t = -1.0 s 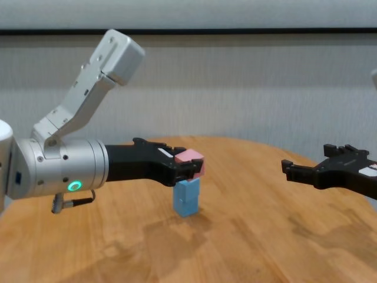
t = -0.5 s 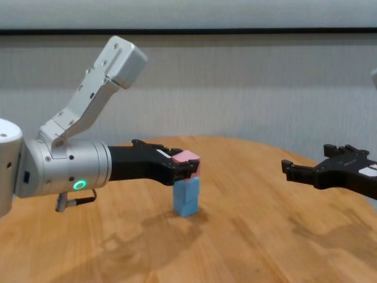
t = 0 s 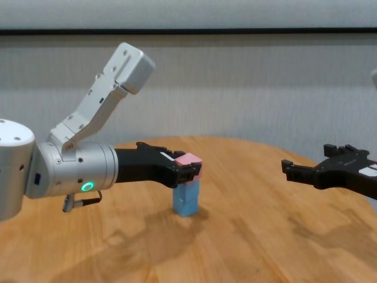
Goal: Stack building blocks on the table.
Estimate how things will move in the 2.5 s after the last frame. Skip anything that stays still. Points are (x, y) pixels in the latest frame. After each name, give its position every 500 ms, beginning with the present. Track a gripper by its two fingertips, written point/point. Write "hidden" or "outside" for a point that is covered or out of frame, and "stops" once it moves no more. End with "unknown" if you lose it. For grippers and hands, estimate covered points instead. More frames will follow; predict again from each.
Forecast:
robot's left gripper: (183, 150)/(196, 159) (182, 150)/(195, 159) (179, 146)/(196, 158) (165, 125)/(192, 143) (122, 104)/(156, 127) (100, 104)/(134, 128)

